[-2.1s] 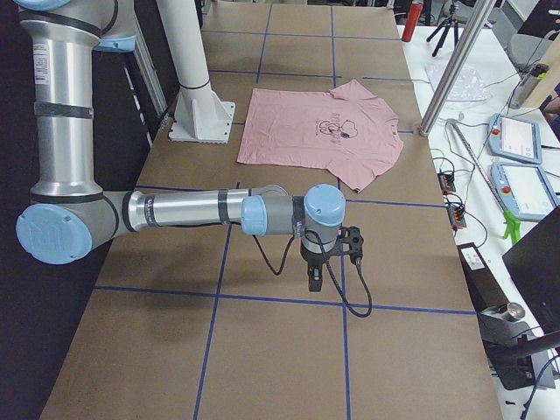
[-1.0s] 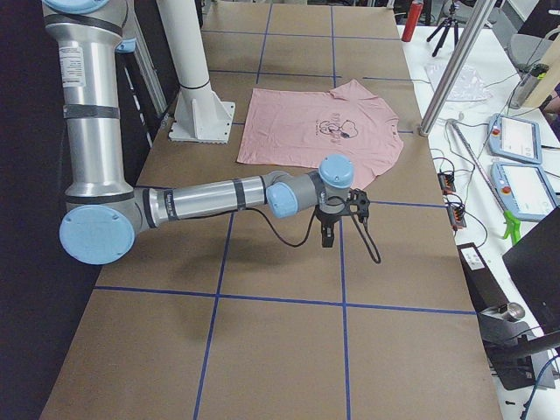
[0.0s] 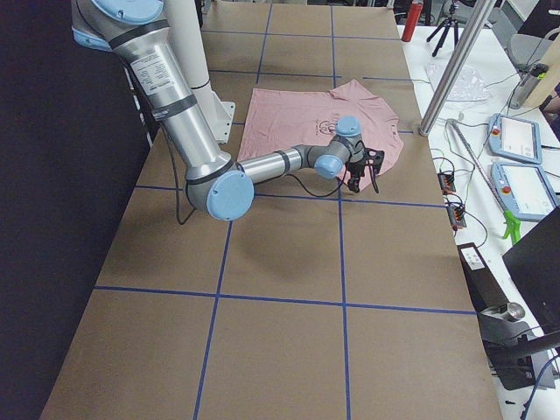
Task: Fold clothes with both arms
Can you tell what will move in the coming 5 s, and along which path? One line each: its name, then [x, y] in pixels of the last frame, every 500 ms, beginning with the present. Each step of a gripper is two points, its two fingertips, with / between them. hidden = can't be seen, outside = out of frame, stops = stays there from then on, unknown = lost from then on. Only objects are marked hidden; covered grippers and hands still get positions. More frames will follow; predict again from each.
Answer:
robot's left gripper: outside outside outside outside outside outside outside/[325, 2] [339, 42]/[337, 47] [348, 70]/[348, 77] [350, 80]/[350, 86] [352, 83]/[351, 87]
robot's right gripper: [362, 177]/[357, 192] [362, 183]/[358, 196] [361, 187]/[358, 195] [360, 182]/[360, 182] [362, 157]/[362, 157] [368, 150]/[368, 151] [374, 134]/[369, 146] [365, 129]/[359, 148] [358, 133]/[352, 154] stops

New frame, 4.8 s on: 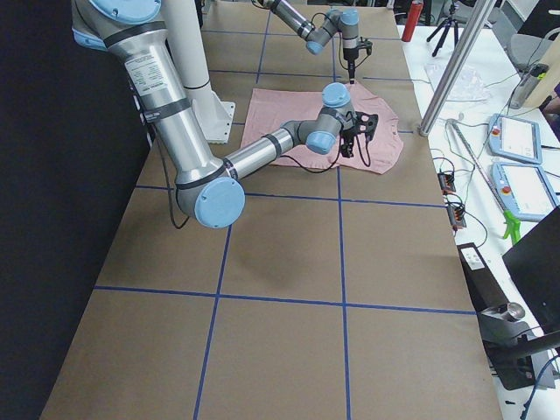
robot's left gripper: [351, 82]/[351, 87] [354, 85]/[354, 85] [353, 93]/[353, 93] [359, 105]/[359, 105] [353, 93]/[354, 97] [334, 75]/[335, 78] [333, 74]/[333, 77] [333, 74]/[333, 77] [333, 75]/[333, 77] [330, 77]/[331, 80] [288, 80]/[291, 85]
robot's right gripper: [358, 135]/[352, 155] [358, 136]/[352, 156] [357, 138]/[351, 158] [357, 140]/[351, 161] [350, 138]/[344, 158] [297, 138]/[287, 155] [257, 149]/[245, 164] [247, 155]/[237, 166] [244, 159]/[241, 163] [242, 157]/[242, 157] [242, 149]/[242, 149]

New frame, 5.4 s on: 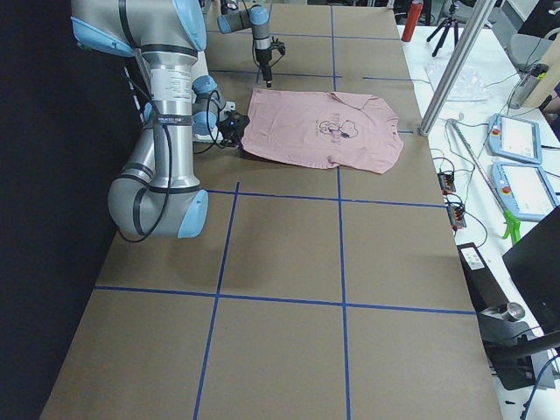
pink t-shirt: [321, 129] [321, 129] [321, 129] [321, 129] [321, 129] [317, 129] [315, 128] [331, 130] [343, 131] [346, 131] [348, 131]
robot's left gripper: [266, 83]/[269, 90] [256, 87]/[259, 93] [254, 88]/[257, 94] [254, 89]/[257, 95] [255, 92]/[255, 93] [250, 86]/[250, 86] [252, 73]/[252, 73] [308, 74]/[308, 74] [347, 70]/[347, 71] [364, 85]/[364, 85] [368, 90]/[369, 91]
robot's right gripper: [242, 149]/[242, 149] [242, 149]/[242, 149] [242, 149]/[242, 149] [242, 149]/[241, 150] [242, 149]/[242, 150] [239, 149]/[238, 149] [248, 138]/[247, 138] [310, 143]/[310, 143] [355, 152]/[355, 152] [372, 161]/[372, 161] [375, 165]/[375, 166]

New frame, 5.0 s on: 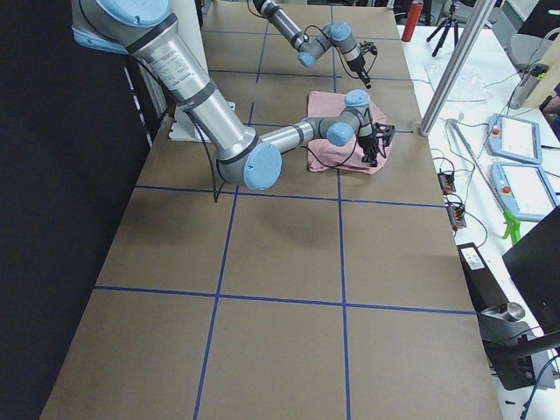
pink t-shirt: [348, 131] [348, 131] [348, 131] [348, 131] [348, 131] [348, 131] [348, 131] [307, 144] [276, 154] stops
robot's left gripper: [368, 90]/[368, 91] [365, 86]/[366, 87] [355, 81]/[357, 83] [354, 81]/[356, 83] [354, 82]/[356, 83] [354, 82]/[356, 83] [353, 81]/[355, 82] [353, 79]/[355, 80] [349, 77]/[351, 78] [313, 81]/[316, 82] [279, 98]/[283, 102]
robot's right gripper: [375, 166]/[375, 166] [375, 155]/[372, 162] [336, 153]/[331, 164] [315, 158]/[309, 170] [314, 161]/[308, 171] [313, 166]/[311, 169] [307, 161]/[307, 161] [256, 152]/[256, 152] [212, 145]/[211, 146] [263, 139]/[253, 153] [313, 146]/[302, 164]

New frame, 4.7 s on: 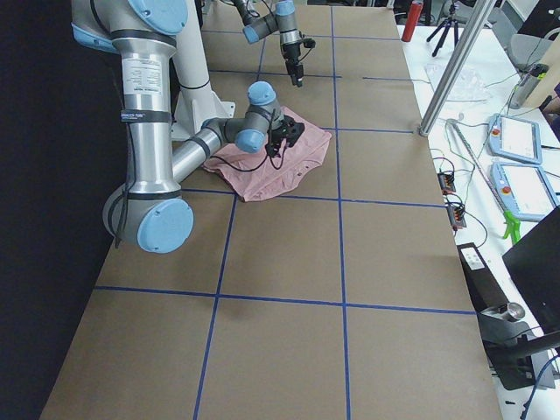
pink t-shirt: [273, 156] [273, 156] [273, 156] [273, 156] [273, 155] [288, 145] [304, 133] [315, 128] [325, 123] [333, 119] [333, 119]
robot's left gripper: [296, 87]/[301, 89] [276, 102]/[280, 106] [278, 105]/[281, 109] [279, 109]/[283, 113] [283, 111]/[283, 111] [299, 101]/[299, 101] [337, 95]/[337, 96] [376, 88]/[376, 88] [371, 79]/[373, 81] [362, 74]/[364, 76] [361, 73]/[363, 74]
robot's right gripper: [290, 138]/[278, 156] [317, 147]/[305, 166] [318, 148]/[306, 167] [318, 149]/[306, 167] [317, 150]/[306, 169] [317, 150]/[306, 168] [317, 150]/[306, 168] [317, 147]/[306, 165] [305, 131]/[295, 149] [284, 120]/[275, 133] [284, 124]/[275, 135]

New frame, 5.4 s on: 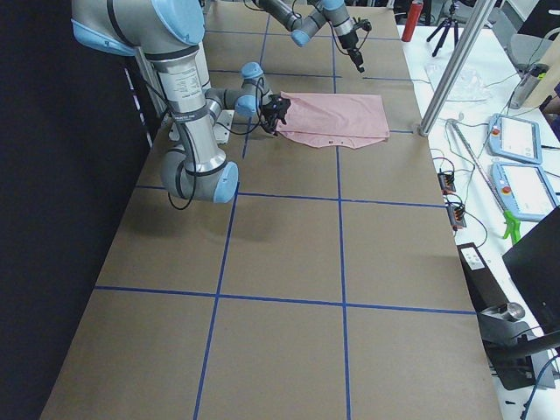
robot's left gripper: [360, 73]/[362, 75] [360, 74]/[362, 75] [360, 74]/[362, 75] [360, 74]/[362, 75] [358, 72]/[360, 74] [334, 67]/[336, 69] [294, 83]/[298, 87] [287, 89]/[291, 93] [284, 93]/[288, 97] [278, 96]/[282, 101] [278, 97]/[281, 101]
robot's right gripper: [285, 125]/[277, 135] [287, 124]/[279, 134] [286, 128]/[280, 135] [284, 132]/[283, 134] [284, 127]/[284, 127] [281, 121]/[281, 121] stops

